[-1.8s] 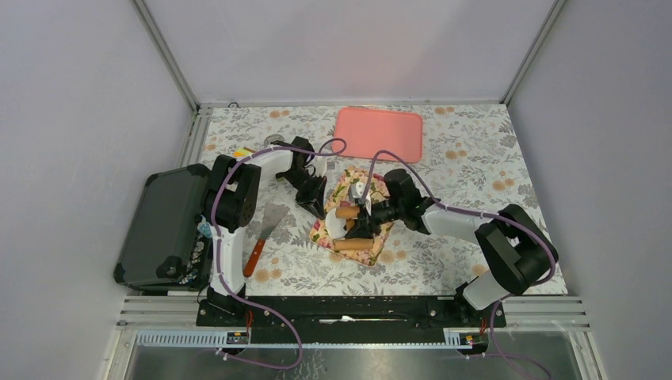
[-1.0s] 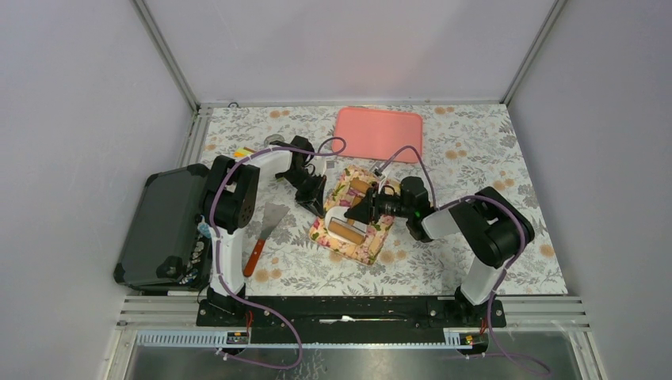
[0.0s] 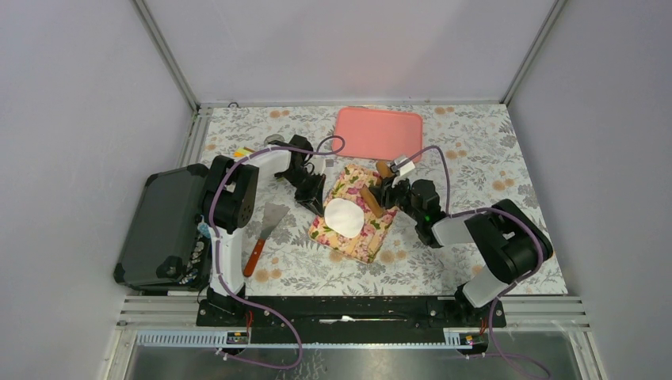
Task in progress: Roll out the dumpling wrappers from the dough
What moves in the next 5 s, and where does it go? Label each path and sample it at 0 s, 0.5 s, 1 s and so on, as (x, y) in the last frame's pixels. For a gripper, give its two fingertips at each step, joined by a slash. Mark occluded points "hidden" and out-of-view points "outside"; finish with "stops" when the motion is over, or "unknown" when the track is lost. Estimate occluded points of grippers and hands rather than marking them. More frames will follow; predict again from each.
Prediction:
wooden double-ended dough roller: (378, 188) (350, 210) (344, 209) (353, 191) (365, 172) (369, 179) (368, 182) (363, 184) (359, 186) (357, 188) (353, 192)
white dough disc: (344, 217) (344, 217) (349, 212) (358, 204) stops
robot's right gripper: (370, 186)/(376, 183) (336, 207)/(338, 201) (335, 213)/(338, 207) (352, 196)/(356, 191) (356, 170)/(360, 166) (361, 177)/(366, 175) (359, 180)/(365, 178) (354, 185)/(359, 182) (350, 186)/(356, 183) (347, 189)/(353, 186) (346, 190)/(351, 187)

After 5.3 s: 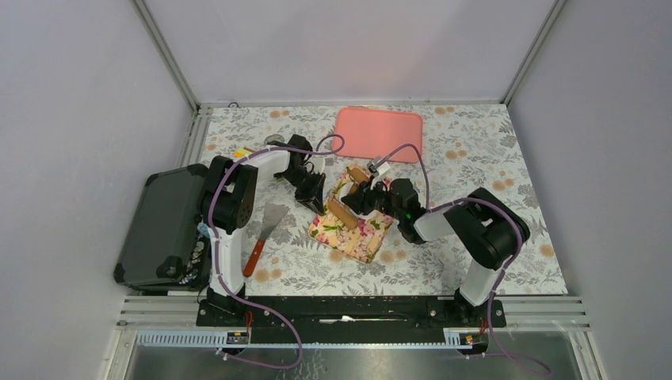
wooden double-ended dough roller: (350, 197) (367, 175) (373, 174) (378, 172) (373, 176) (368, 181) (369, 187) (366, 192) (362, 197) (354, 209) (357, 184)
robot's right gripper: (342, 198)/(347, 195) (358, 179)/(361, 175) (392, 163)/(397, 160) (382, 157)/(387, 154) (357, 180)/(361, 176) (360, 180)/(365, 178) (364, 185)/(368, 182) (358, 191)/(363, 188) (354, 198)/(358, 195) (345, 209)/(349, 206) (348, 183)/(352, 180)

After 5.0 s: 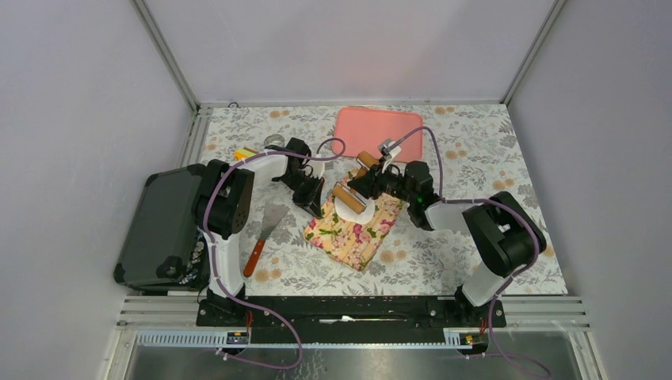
wooden double-ended dough roller: (357, 182) (357, 185) (357, 189) (354, 193) (351, 207) (350, 217) (357, 202) (358, 196) (355, 201) (352, 211) (352, 200)
robot's right gripper: (348, 182)/(352, 179) (350, 188)/(355, 184) (349, 192)/(354, 188) (346, 197)/(350, 192) (339, 207)/(343, 202) (343, 219)/(345, 214) (354, 191)/(358, 187) (350, 200)/(354, 195) (349, 203)/(352, 198) (342, 218)/(345, 212) (343, 207)/(346, 202)

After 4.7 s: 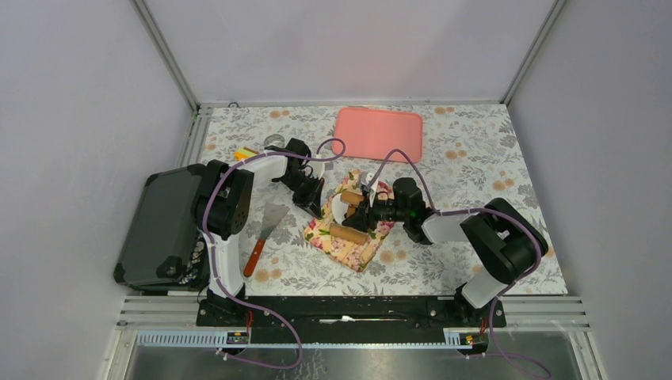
wooden double-ended dough roller: (351, 218) (354, 183) (350, 196) (348, 201) (347, 205) (344, 216) (348, 212) (357, 194) (351, 203) (349, 208) (348, 212)
robot's right gripper: (342, 222)/(344, 216) (345, 184)/(348, 180) (342, 199)/(346, 194) (341, 205)/(344, 199) (340, 210)/(342, 204) (337, 220)/(338, 213) (342, 219)/(344, 214) (349, 196)/(352, 192) (343, 207)/(346, 202) (341, 212)/(344, 206) (341, 217)/(343, 209)

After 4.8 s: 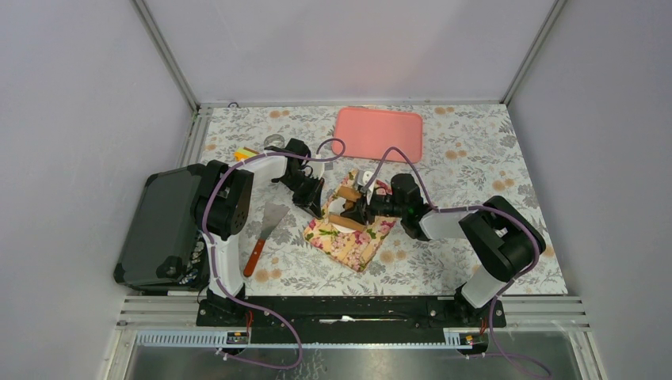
wooden double-ended dough roller: (349, 210) (348, 217) (346, 220) (345, 223) (347, 227) (353, 216) (361, 191) (353, 202) (346, 213) (345, 222) (349, 219)
robot's right gripper: (341, 215)/(343, 208) (341, 221)/(342, 214) (339, 224)/(340, 217) (338, 228)/(338, 220) (337, 239)/(337, 231) (348, 210)/(350, 205) (352, 192)/(356, 189) (346, 206)/(349, 202) (338, 219)/(340, 213) (337, 225)/(339, 218) (338, 237)/(339, 230)

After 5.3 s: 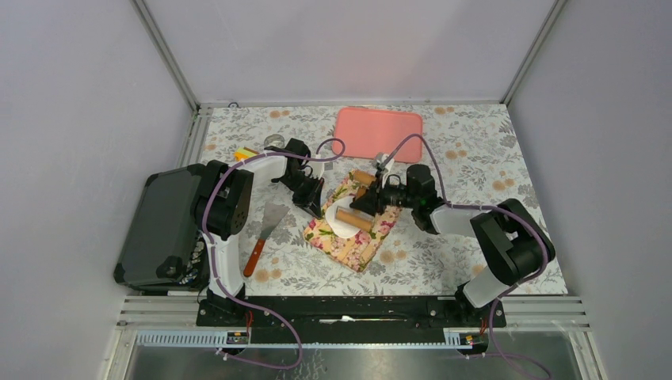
wooden double-ended dough roller: (358, 202) (351, 202) (346, 203) (348, 208) (350, 212) (352, 203) (349, 209) (345, 222) (346, 216) (351, 199) (348, 210)
robot's right gripper: (349, 204)/(352, 200) (346, 194)/(349, 189) (338, 209)/(340, 202) (335, 222)/(336, 215) (337, 231)/(338, 225) (347, 199)/(350, 196) (340, 213)/(343, 208) (335, 228)/(337, 222) (342, 221)/(344, 216) (343, 205)/(345, 200) (340, 218)/(342, 212)

